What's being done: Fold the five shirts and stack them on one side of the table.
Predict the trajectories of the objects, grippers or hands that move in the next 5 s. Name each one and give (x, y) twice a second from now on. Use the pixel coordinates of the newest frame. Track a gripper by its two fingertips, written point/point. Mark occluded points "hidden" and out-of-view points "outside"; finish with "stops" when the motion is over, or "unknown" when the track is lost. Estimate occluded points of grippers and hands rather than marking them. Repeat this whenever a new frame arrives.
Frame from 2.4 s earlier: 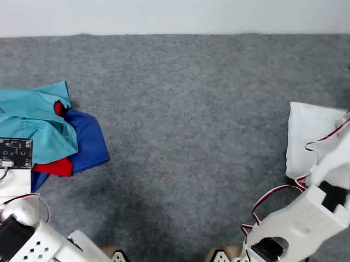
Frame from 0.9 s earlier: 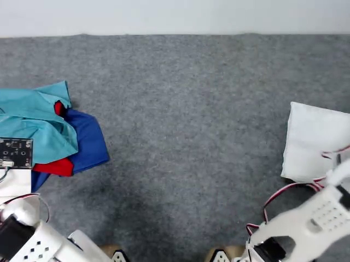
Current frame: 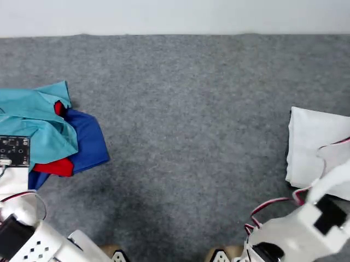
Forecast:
teal printed T-shirt: (32, 129) (32, 129) (32, 129) (33, 128) (86, 133) (139, 139) (148, 145) stops
left gripper: (17, 163)/(8, 161) (20, 166)/(3, 159) (67, 153)/(36, 139) (57, 123)/(50, 120) (133, 127)/(129, 123) (210, 130)/(207, 127) (197, 123)/(178, 110) (107, 137)/(82, 120) (60, 149)/(30, 137) (39, 156)/(7, 147) (37, 157)/(4, 148)
right gripper: outside (306, 161)/(317, 156) (306, 161)/(318, 156) (306, 161)/(319, 156) (302, 166)/(316, 160) (298, 170)/(312, 165) (298, 170)/(312, 165) (268, 166)/(283, 160) (193, 159)/(204, 149) (146, 161)/(159, 146) (140, 167)/(150, 152)

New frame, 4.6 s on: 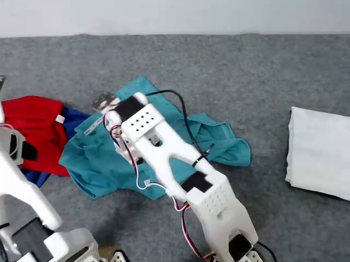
teal printed T-shirt: (148, 145) (148, 145) (147, 143) (148, 139) (154, 140) (157, 141) (161, 138) (164, 136) stops
left gripper: (37, 157)/(4, 148) (37, 157)/(4, 148) (37, 157)/(4, 148) (56, 158)/(26, 145) (85, 176)/(64, 152) (106, 178)/(96, 156) (114, 144)/(110, 139) (117, 142)/(107, 127) (123, 168)/(110, 144) (128, 183)/(116, 157) (128, 186)/(117, 160)
right gripper: (138, 162)/(151, 146) (141, 168)/(150, 153) (144, 156)/(149, 151) (191, 150)/(195, 147) (232, 157)/(236, 154) (242, 159)/(247, 156) (251, 153)/(255, 150) (255, 149)/(259, 146) stops

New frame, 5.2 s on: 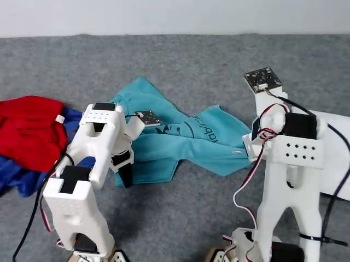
teal printed T-shirt: (164, 137) (170, 122) (175, 107) (180, 92) (176, 97) (172, 102) (173, 110) (174, 117) (175, 120) (175, 110) (175, 128)
left gripper: (128, 187)/(117, 162) (94, 134)/(85, 117) (59, 80)/(53, 73) (25, 26)/(21, 29) (11, 31)/(9, 36) (7, 34)/(7, 39) (42, 29)/(40, 31) (76, 23)/(73, 23) (103, 16)/(99, 14) (101, 19)/(97, 17) (103, 78)/(100, 70)
right gripper: (255, 151)/(259, 147) (263, 122)/(268, 119) (271, 93)/(276, 91) (279, 64)/(285, 63) (316, 57)/(321, 55) (340, 52)/(344, 50) (312, 55)/(316, 53) (284, 59)/(288, 56) (260, 57)/(265, 54) (253, 47)/(259, 45) (253, 81)/(258, 79)

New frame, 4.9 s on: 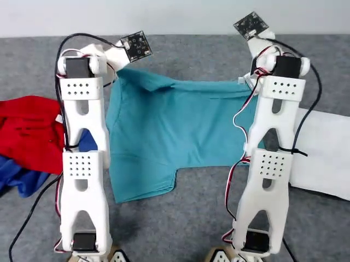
teal printed T-shirt: (176, 129) (175, 132) (175, 140) (176, 143) (177, 144) (177, 145) (178, 146) (179, 147) (180, 144) (180, 142) (181, 141)
left gripper: (105, 76)/(102, 71) (100, 93)/(96, 85) (104, 138)/(100, 130) (111, 171)/(108, 163) (116, 192)/(111, 171) (113, 178)/(106, 150) (116, 134)/(104, 118) (120, 131)/(110, 113) (121, 131)/(112, 112) (119, 128)/(113, 113) (117, 120)/(110, 110)
right gripper: (253, 81)/(258, 79) (253, 92)/(258, 89) (250, 125)/(255, 122) (252, 147)/(257, 145) (255, 152)/(261, 148) (257, 147)/(266, 138) (262, 126)/(274, 117) (255, 126)/(268, 119) (262, 117)/(272, 110) (254, 115)/(264, 107) (241, 112)/(252, 104)

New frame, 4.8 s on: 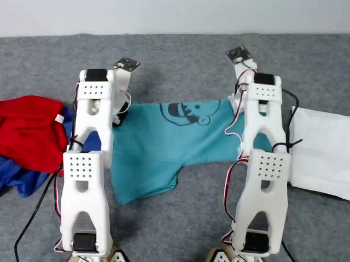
teal printed T-shirt: (180, 142) (181, 139) (181, 139) (181, 139) (181, 139) (181, 139) (181, 140) (184, 133) (188, 129) stops
left gripper: (118, 126)/(113, 115) (116, 111)/(107, 102) (94, 115)/(82, 107) (30, 132)/(13, 128) (17, 141)/(4, 137) (12, 144)/(1, 141) (12, 144)/(1, 141) (12, 144)/(1, 141) (13, 145)/(1, 142) (17, 149)/(3, 145) (17, 149)/(3, 145)
right gripper: (242, 117)/(253, 109) (239, 104)/(250, 97) (226, 102)/(238, 94) (180, 147)/(185, 136) (154, 187)/(157, 173) (144, 200)/(145, 187) (146, 190)/(147, 184) (140, 161)/(142, 156) (147, 134)/(150, 129) (143, 126)/(147, 119) (138, 137)/(142, 128)

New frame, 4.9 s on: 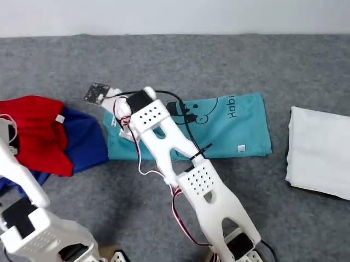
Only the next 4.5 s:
teal printed T-shirt: (188, 129) (188, 129) (188, 129) (188, 129) (188, 129) (188, 129) (188, 129) (182, 130) (164, 130) (147, 130)
left gripper: (17, 149)/(3, 145) (17, 149)/(3, 145) (17, 149)/(3, 145) (17, 149)/(3, 145) (20, 148)/(7, 144) (24, 147)/(9, 142) stops
right gripper: (136, 139)/(140, 129) (147, 132)/(151, 122) (162, 147)/(166, 138) (164, 129)/(169, 120) (211, 120)/(220, 112) (246, 132)/(265, 129) (245, 136)/(264, 131) (227, 122)/(232, 120) (177, 127)/(182, 123) (127, 132)/(131, 127)

